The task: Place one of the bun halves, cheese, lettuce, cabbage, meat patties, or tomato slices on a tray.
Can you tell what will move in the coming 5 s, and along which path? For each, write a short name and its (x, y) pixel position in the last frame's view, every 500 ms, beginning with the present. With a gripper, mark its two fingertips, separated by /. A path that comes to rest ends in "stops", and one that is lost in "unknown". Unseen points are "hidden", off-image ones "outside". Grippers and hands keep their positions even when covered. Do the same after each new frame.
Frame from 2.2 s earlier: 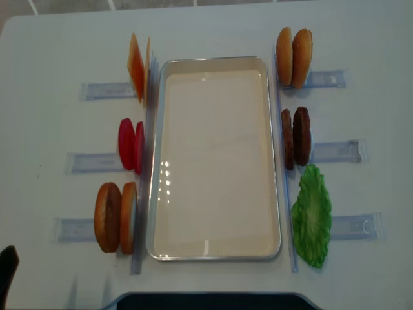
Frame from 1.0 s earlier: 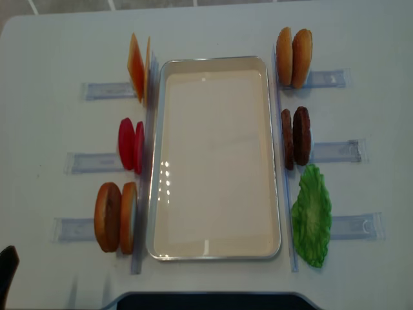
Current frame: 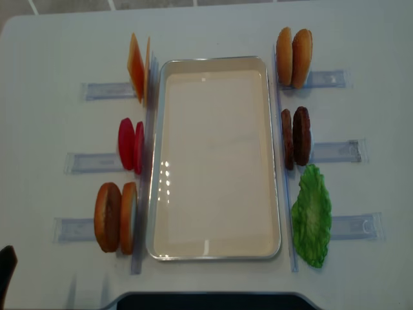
black robot gripper: (11, 247)/(0, 245) (19, 243)/(0, 249) (34, 220)/(6, 245) (59, 189)/(27, 198) (88, 182)/(53, 192) (128, 189)/(92, 197) (138, 198)/(102, 204) (146, 204)/(112, 208) (148, 210)/(113, 211) (138, 214)/(115, 213) (137, 215)/(124, 214)

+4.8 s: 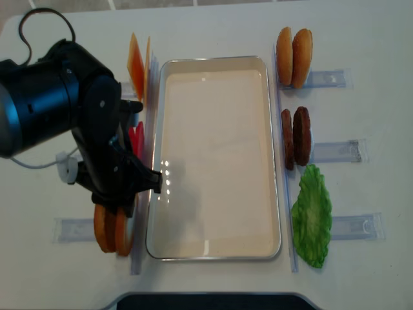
flat bun half with pale cut face: (127, 220) (148, 215) (169, 211) (189, 207) (207, 204) (222, 202) (219, 199) (212, 213) stops
black robot gripper: (130, 216)/(116, 214) (148, 212)/(138, 213) (165, 208)/(160, 213) (184, 205)/(179, 211) (202, 202)/(198, 207) (218, 199)/(211, 205) (223, 198)/(206, 207) (211, 219)/(196, 225) (192, 185)/(179, 190) (103, 168)/(90, 173) (38, 190)/(25, 201)

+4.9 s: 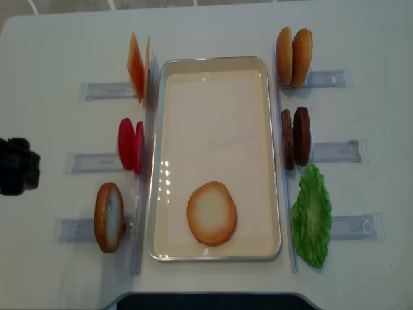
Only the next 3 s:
black robot gripper: (38, 179)/(26, 188) (36, 246)/(17, 268) (39, 248)/(3, 244) (31, 248)/(0, 242) (21, 247)/(0, 244) (16, 247)/(0, 245) (15, 247)/(0, 245)

